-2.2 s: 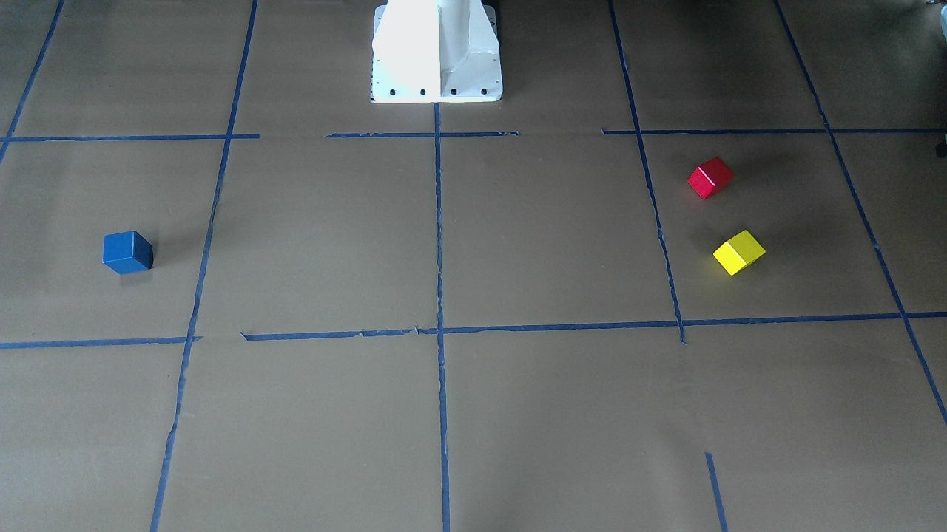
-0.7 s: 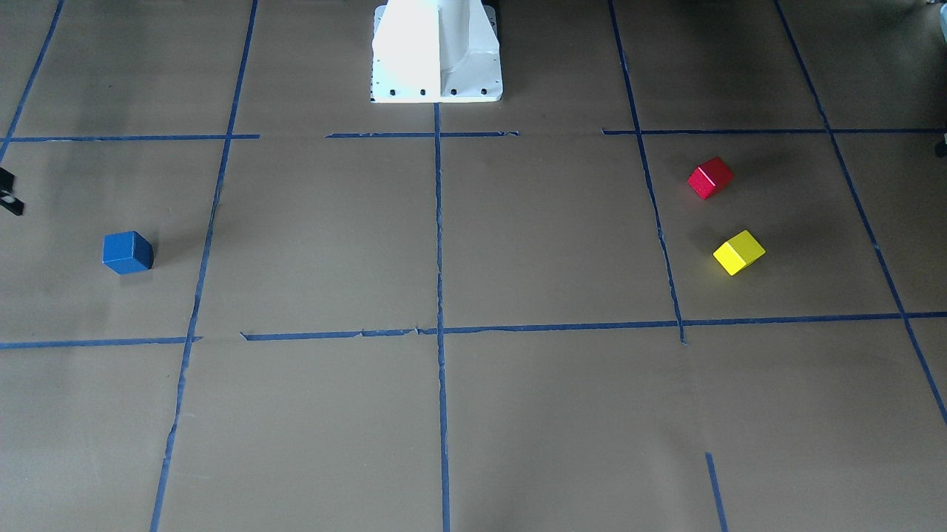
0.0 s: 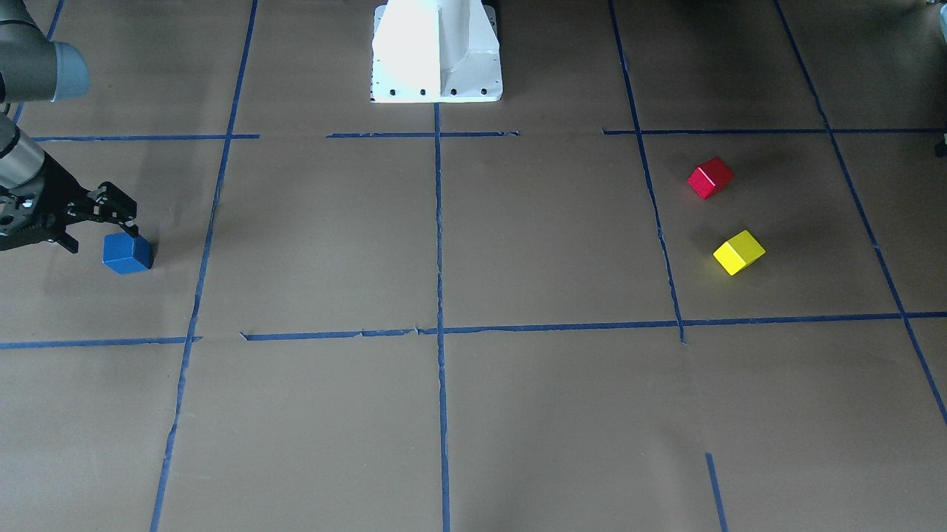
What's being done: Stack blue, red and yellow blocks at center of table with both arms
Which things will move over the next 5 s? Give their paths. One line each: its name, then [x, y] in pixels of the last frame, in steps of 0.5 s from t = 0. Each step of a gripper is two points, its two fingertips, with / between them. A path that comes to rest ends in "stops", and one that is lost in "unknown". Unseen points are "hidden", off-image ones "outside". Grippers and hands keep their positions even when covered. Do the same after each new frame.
blue block: [129, 253] [128, 249] [127, 246] [126, 242] hidden hidden hidden hidden hidden hidden [445, 276]
robot's right gripper: [121, 238]/[61, 252] [131, 244]/[73, 257] [146, 257]/[93, 269] [135, 248]/[102, 257] [191, 253]/[156, 263] [322, 272]/[286, 277] [437, 291]/[404, 292] [454, 291]/[423, 291] [455, 289]/[423, 289] [468, 289]/[413, 290] [419, 329]/[357, 329]

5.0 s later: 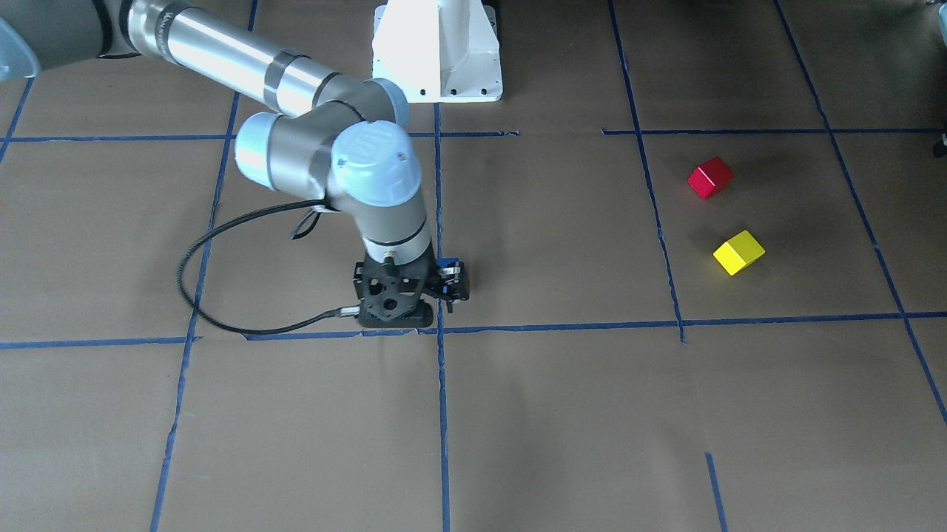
robot's left gripper: outside/[932, 155] outside/[932, 155] outside/[932, 155] outside/[933, 164] outside/[943, 195] outside/[890, 205] [847, 217]/[798, 200] [775, 183]/[728, 167] [754, 177]/[710, 150] [749, 181]/[710, 149] [749, 189]/[711, 157]
robot's right gripper: [412, 331]/[350, 331] [200, 345]/[129, 355] outside outside outside stops

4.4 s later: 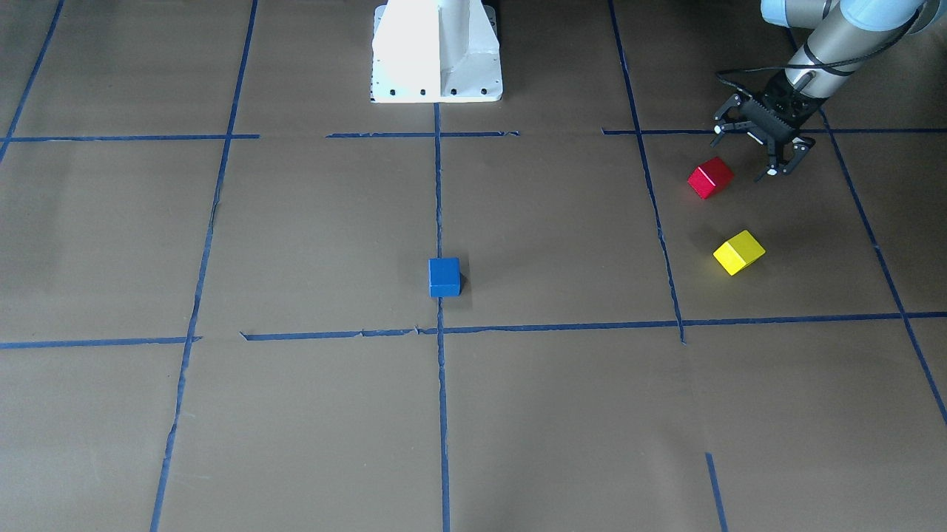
red block: [710, 179] [710, 179] [710, 179] [710, 179] [711, 179] [712, 181] [713, 183] [676, 187] [618, 194] [560, 200] [505, 212]
robot's left gripper: [750, 180]/[710, 148] [750, 186]/[712, 153] [747, 195]/[709, 163] [742, 196]/[707, 164] [733, 195]/[698, 163] [728, 201]/[695, 169] [717, 199]/[695, 178] [709, 194]/[687, 177] [673, 204]/[647, 192] [590, 211]/[561, 204] [470, 213]/[437, 211]

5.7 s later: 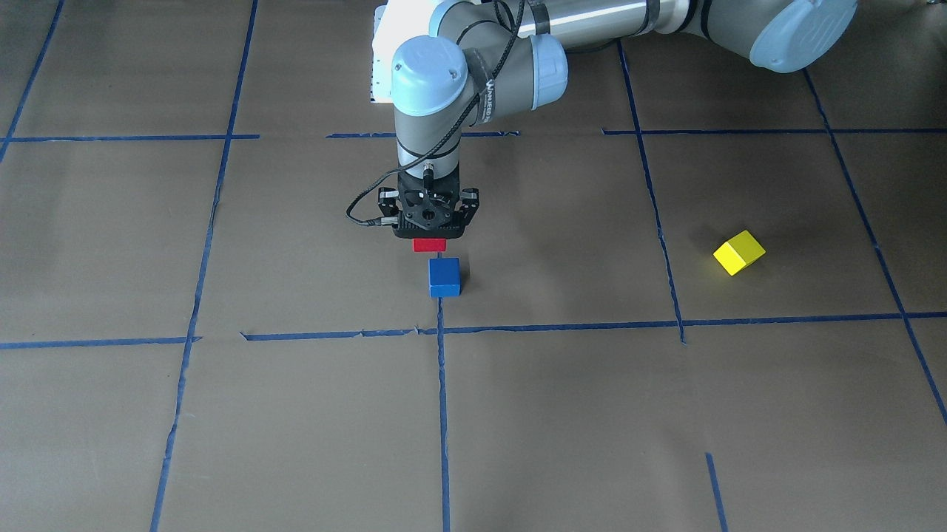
red block: [431, 233] [435, 244] [438, 255] [442, 266] stops
robot's left gripper: [439, 238]/[406, 237] [448, 259]/[415, 261] [453, 271]/[420, 273] [451, 271]/[419, 273] [451, 270]/[419, 272] [452, 270]/[420, 271] [452, 269]/[420, 271] [453, 269]/[420, 271] [453, 269]/[421, 271] [455, 269]/[419, 271] [458, 268]/[412, 270]

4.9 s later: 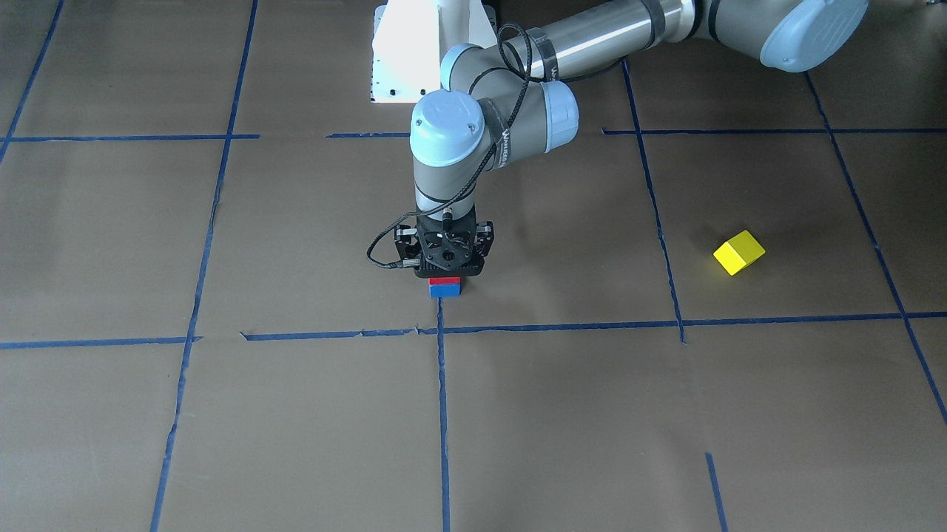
yellow block: [738, 253] [738, 253] [738, 253] [738, 253] [738, 253] [738, 253] [739, 253] [740, 253] [741, 253] [725, 252] [699, 250]
robot's left gripper: [458, 269]/[415, 270] [471, 258]/[413, 258] [600, 244]/[543, 235] [744, 246]/[688, 236] [792, 226]/[742, 233] [770, 224]/[726, 238] [754, 229]/[711, 243] [755, 239]/[713, 252] [754, 244]/[716, 255] [743, 249]/[717, 257] [712, 248]/[685, 253]

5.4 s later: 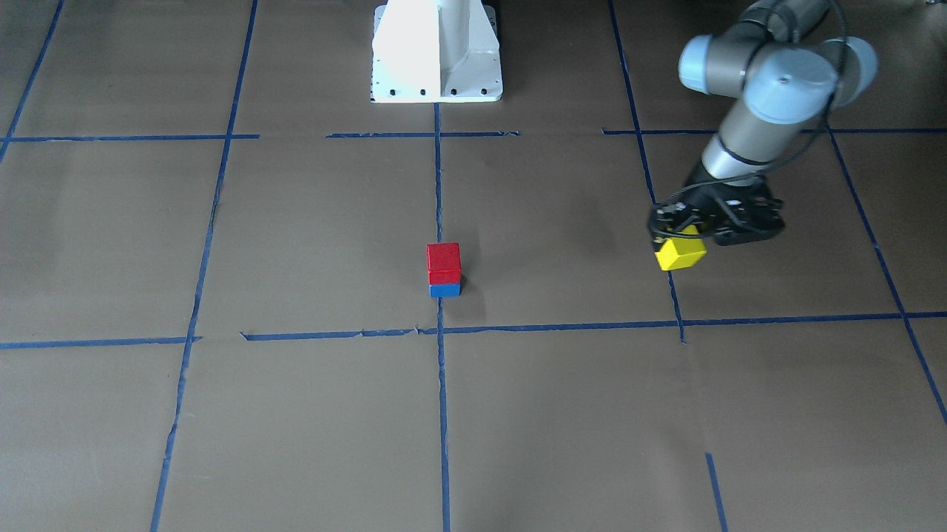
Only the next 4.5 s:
yellow block: [681, 248] [603, 249] [525, 250] [446, 251] stops
robot's left gripper: [628, 236]/[597, 239] [513, 238]/[478, 239] [464, 248]/[428, 249] [458, 250]/[423, 251] [458, 250]/[423, 251] [456, 248]/[422, 249] [455, 247]/[421, 248] [454, 248]/[419, 248] [459, 249]/[414, 249] [486, 244]/[423, 245]

